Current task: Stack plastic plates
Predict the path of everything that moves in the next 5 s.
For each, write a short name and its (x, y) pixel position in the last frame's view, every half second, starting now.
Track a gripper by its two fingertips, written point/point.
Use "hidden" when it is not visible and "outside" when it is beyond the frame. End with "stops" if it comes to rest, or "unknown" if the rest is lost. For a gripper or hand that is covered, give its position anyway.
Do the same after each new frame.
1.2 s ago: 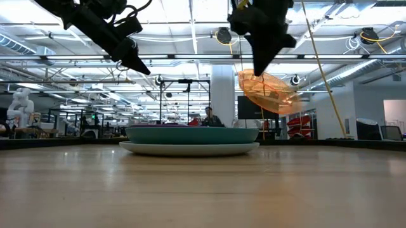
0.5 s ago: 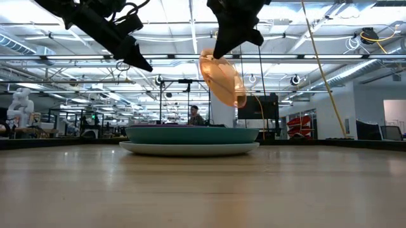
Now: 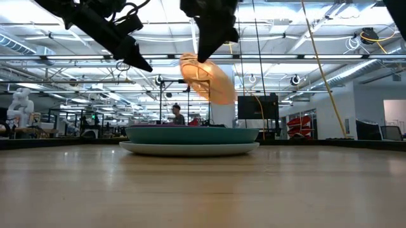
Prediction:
translucent orange plastic plate: (208, 79) (194, 101) (182, 120) (183, 127) hidden hidden hidden hidden hidden hidden hidden
robot's left gripper: (151, 69)/(152, 70) (149, 71)/(151, 72) (149, 71)/(151, 72) (149, 71)/(150, 72) (150, 67)/(150, 66) (131, 51)/(129, 48) (104, 38)/(98, 32) (95, 40)/(89, 34) (102, 51)/(96, 45) (104, 65)/(100, 58) (104, 65)/(100, 58)
robot's right gripper: (202, 63)/(202, 63) (207, 69)/(207, 69) (214, 117)/(214, 117) (210, 123)/(204, 119) (219, 105)/(214, 101) (242, 96)/(239, 92) (281, 67)/(279, 66) (310, 49)/(308, 50) (318, 55)/(313, 57) (313, 64)/(308, 65) (313, 64)/(308, 65)

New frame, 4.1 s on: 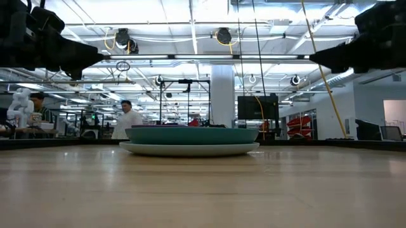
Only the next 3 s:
robot's left gripper: (102, 55)/(96, 49) (104, 64)/(100, 57) stops

